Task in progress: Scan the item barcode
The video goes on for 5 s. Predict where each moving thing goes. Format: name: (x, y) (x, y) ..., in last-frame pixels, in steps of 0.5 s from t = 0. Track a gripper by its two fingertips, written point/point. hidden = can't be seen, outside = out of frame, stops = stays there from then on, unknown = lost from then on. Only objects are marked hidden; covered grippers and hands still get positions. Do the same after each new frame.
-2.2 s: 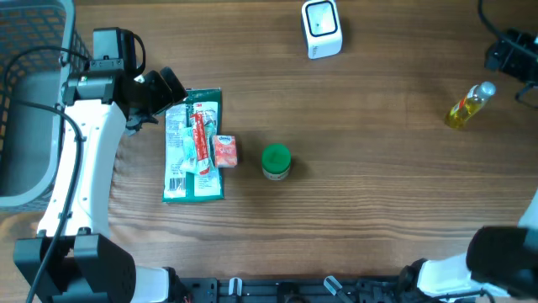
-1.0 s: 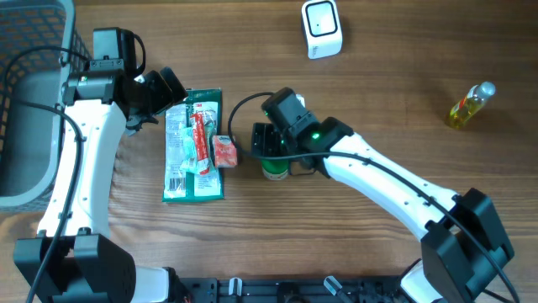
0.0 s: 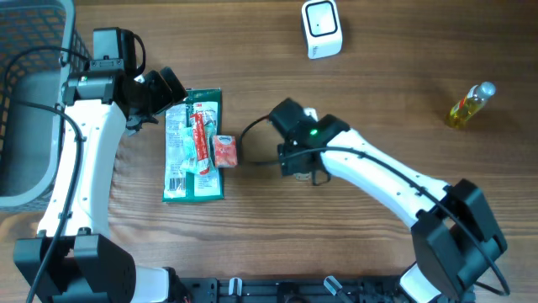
green-lidded jar: (302, 162) (307, 161) (307, 161) (304, 159) (307, 152) (307, 152) (307, 152) (307, 152) (307, 152) (307, 152) (302, 159)
robot's right gripper: (290, 162)/(321, 156) (286, 166)/(324, 171) (294, 162)/(324, 168) (292, 155)/(320, 159) (286, 156)/(320, 138) (288, 146)/(327, 152) (294, 153)/(324, 153) (291, 135)/(333, 135) (288, 153)/(327, 152) (289, 155)/(325, 155) (296, 157)/(321, 157)

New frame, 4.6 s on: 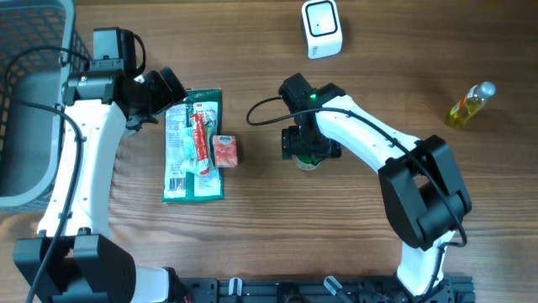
green-lidded jar: (307, 152) (301, 160) (295, 169) (289, 177) (305, 129) hidden hidden hidden hidden hidden (412, 158)
robot's right gripper: (291, 155)/(324, 155) (298, 161)/(324, 161) (258, 165)/(283, 173) (271, 174)/(296, 186) (281, 155)/(306, 158) (314, 17)/(341, 15) (309, 4)/outside (309, 5)/outside outside (362, 132)/(392, 134) (391, 157)/(416, 167)

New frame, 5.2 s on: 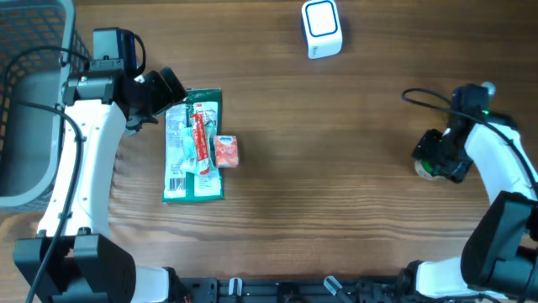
green-lidded jar: (434, 163) (443, 167) (445, 167) (455, 171) stops
small red tissue pack: (226, 151) (226, 151) (226, 151) (226, 151) (228, 151) (229, 151) (229, 151) (259, 152) stops
robot's right gripper: (418, 158)/(442, 173) (423, 153)/(459, 177) (417, 148)/(417, 148) (380, 156)/(386, 159) (202, 188)/(233, 170) (244, 119)/(245, 119) (235, 152)/(235, 151) (275, 135)/(290, 135) (266, 151)/(277, 152) stops

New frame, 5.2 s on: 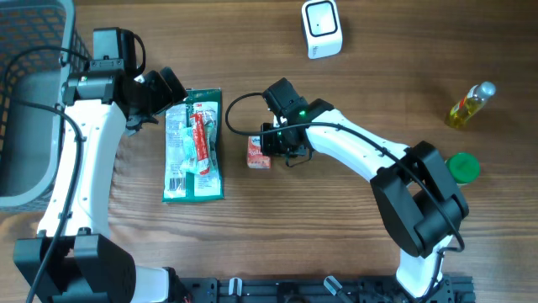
small red tissue pack: (259, 152) (258, 152) (258, 152) (269, 135) hidden hidden hidden hidden hidden (340, 148) (337, 147)
robot's right gripper: (262, 149)/(273, 150) (258, 150)/(268, 150) (262, 149)/(272, 149) (270, 141)/(271, 141) (346, 130)/(347, 130) (348, 147)/(349, 147) (342, 151)/(350, 148) (334, 151)/(343, 148) (325, 139)/(340, 135) (324, 149)/(354, 148) (329, 148)/(346, 147)

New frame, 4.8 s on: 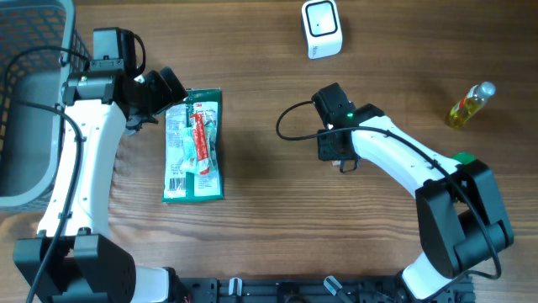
red stick sachet: (200, 143) (200, 143) (200, 143) (200, 143) (200, 143) (200, 143) (199, 145) (199, 145) (199, 144) (208, 143) (245, 145)
robot's right gripper: (330, 150)/(344, 149) (324, 141)/(344, 140) (280, 94)/(318, 91) (197, 173)/(216, 168) (200, 161)/(213, 159) (200, 162)/(208, 160) (198, 167)/(208, 168) (197, 171)/(209, 172) (197, 168)/(207, 169) (204, 168)/(204, 168) (270, 162)/(270, 162)

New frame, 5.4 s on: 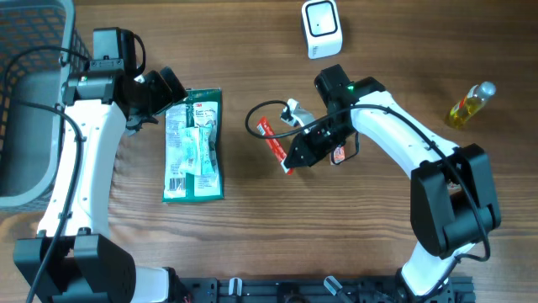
red stick sachet: (275, 146) (278, 177) (276, 167) hidden hidden hidden hidden (405, 90) (407, 130) stops
robot's right gripper: (287, 165)/(287, 165) (311, 199)/(311, 198) (307, 188)/(307, 188) (347, 88)/(347, 87) (346, 48)/(346, 48) (351, 42)/(351, 42) (363, 58)/(364, 58) (409, 144)/(410, 144) (369, 119)/(406, 125) (322, 139)/(348, 141) (323, 147)/(345, 147)

